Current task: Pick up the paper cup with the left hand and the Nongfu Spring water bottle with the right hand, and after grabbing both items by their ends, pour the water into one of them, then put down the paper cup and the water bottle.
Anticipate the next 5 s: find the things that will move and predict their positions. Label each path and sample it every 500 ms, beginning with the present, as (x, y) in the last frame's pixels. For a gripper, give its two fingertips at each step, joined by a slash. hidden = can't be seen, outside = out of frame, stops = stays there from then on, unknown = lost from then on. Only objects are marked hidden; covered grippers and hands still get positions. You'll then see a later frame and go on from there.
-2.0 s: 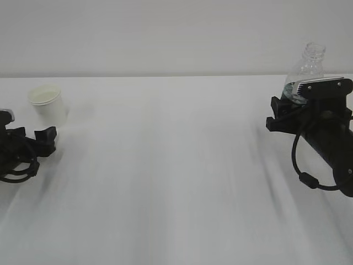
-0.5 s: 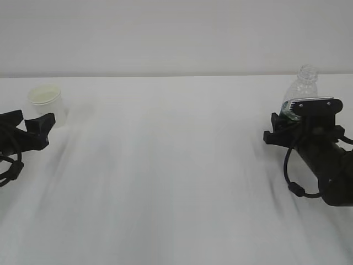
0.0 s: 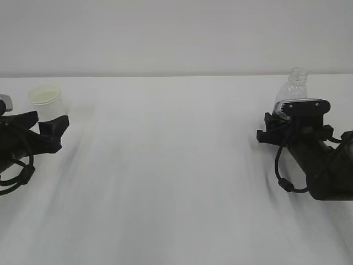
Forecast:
clear water bottle with green label: (287, 110) (284, 108) (288, 112) (291, 114) (297, 117) stops
robot's left gripper: (39, 116)/(64, 119) (43, 116)/(68, 120) (43, 116)/(68, 120) (43, 116)/(68, 119) (36, 116)/(62, 119) (25, 113)/(51, 116) (9, 97)/(38, 100) outside/(3, 70) outside outside outside
robot's right gripper: (268, 117)/(291, 115) (266, 116)/(288, 113) (267, 122)/(291, 119) (270, 124)/(296, 123) (283, 119)/(312, 117) (286, 133)/(315, 131) (301, 137)/(332, 135) (316, 123)/(350, 121) (325, 112)/outside (334, 94)/outside outside

